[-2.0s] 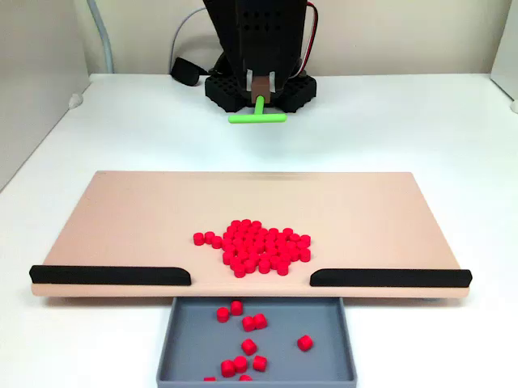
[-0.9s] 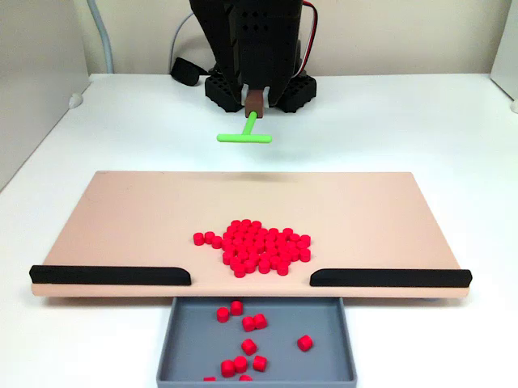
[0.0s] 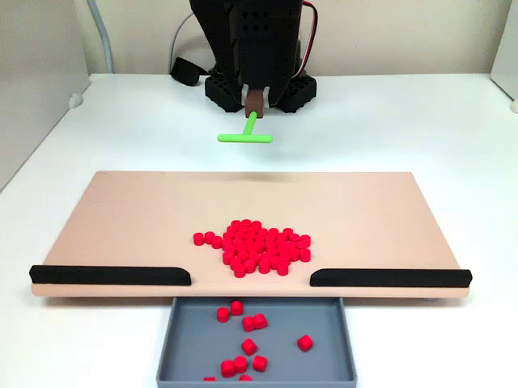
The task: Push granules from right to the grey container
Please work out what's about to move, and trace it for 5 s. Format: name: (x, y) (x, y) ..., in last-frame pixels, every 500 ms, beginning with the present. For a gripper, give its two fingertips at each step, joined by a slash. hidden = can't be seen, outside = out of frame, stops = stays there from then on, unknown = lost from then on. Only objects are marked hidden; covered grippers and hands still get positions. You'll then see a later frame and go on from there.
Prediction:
green T-shaped pusher with brown handle: (250, 120) (253, 120) (210, 115) (175, 125) (153, 153) (141, 194) (135, 225) (134, 236) (133, 239) (142, 241) (154, 239)
gripper: (245, 96)/(255, 98) (245, 97)/(256, 98) (192, 95)/(201, 94) (144, 100)/(150, 96) (120, 148)/(126, 142) (96, 192)/(103, 186) (96, 228)/(103, 221) (93, 240)/(99, 233) (93, 240)/(99, 234) (103, 242)/(109, 235) (115, 244)/(120, 237)

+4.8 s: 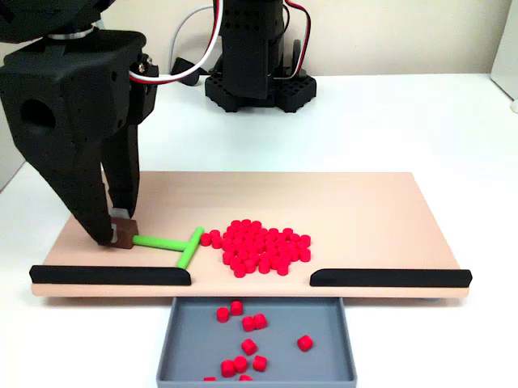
green T-shaped pusher with brown handle: (150, 240) (161, 238) (174, 239) (175, 243) (179, 247) (184, 251) (184, 253) (188, 257) (193, 262) (200, 266) (217, 251)
pile of red granules: (258, 247) (259, 247) (261, 247) (261, 248) (262, 249) (263, 251) (264, 251) (266, 251) (268, 250) stops
gripper: (112, 244)/(118, 236) (126, 243)/(132, 235) (138, 244)/(142, 237) (138, 244)/(144, 236) (139, 244)/(146, 237) (146, 245)/(153, 239) (146, 245)/(155, 238) (156, 246)/(164, 240) (166, 246)/(177, 241) (173, 245)/(185, 242) (185, 233)/(198, 230)

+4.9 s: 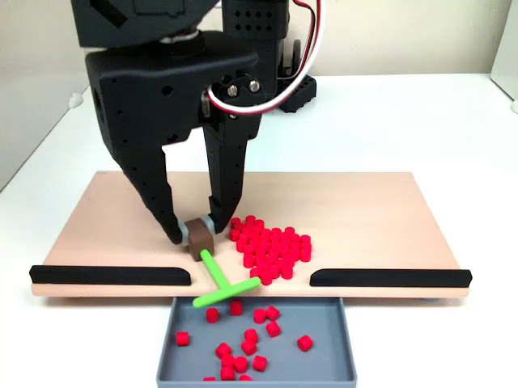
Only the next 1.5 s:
green T-shaped pusher with brown handle: (212, 266) (235, 192) (258, 118) (262, 107)
gripper: (185, 240)/(197, 237) (227, 149)/(239, 150) (257, 86)/(266, 87) (251, 85)/(262, 85)

